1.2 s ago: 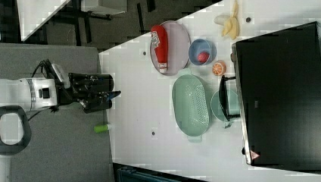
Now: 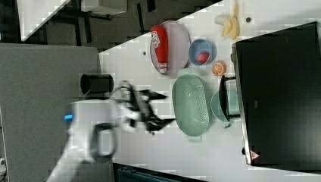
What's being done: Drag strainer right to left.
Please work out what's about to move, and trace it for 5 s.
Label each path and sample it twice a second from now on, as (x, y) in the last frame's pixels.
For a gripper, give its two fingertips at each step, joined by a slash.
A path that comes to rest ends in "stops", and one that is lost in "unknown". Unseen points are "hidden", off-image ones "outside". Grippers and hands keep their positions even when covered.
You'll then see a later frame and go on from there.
green oval strainer: (191, 105) (192, 105) (189, 106) (183, 109) (177, 112) (164, 113) (154, 114) (148, 112) (141, 110) (135, 110) (131, 110)
black robot gripper: (168, 97)/(176, 119) (178, 93)/(185, 113) (183, 92)/(189, 111) (180, 97)/(185, 116) (177, 102)/(181, 120) (162, 100)/(165, 120) (151, 100)/(154, 120) (146, 100)/(148, 118) (141, 101)/(142, 117) (135, 101)/(136, 117) (123, 98)/(126, 115)

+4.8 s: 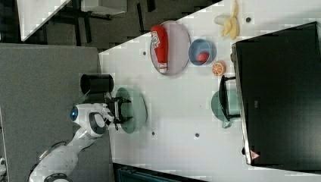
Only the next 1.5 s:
black robot gripper: (131, 102)/(132, 118) (111, 92)/(116, 112) (99, 87)/(109, 110) (114, 94)/(129, 122)

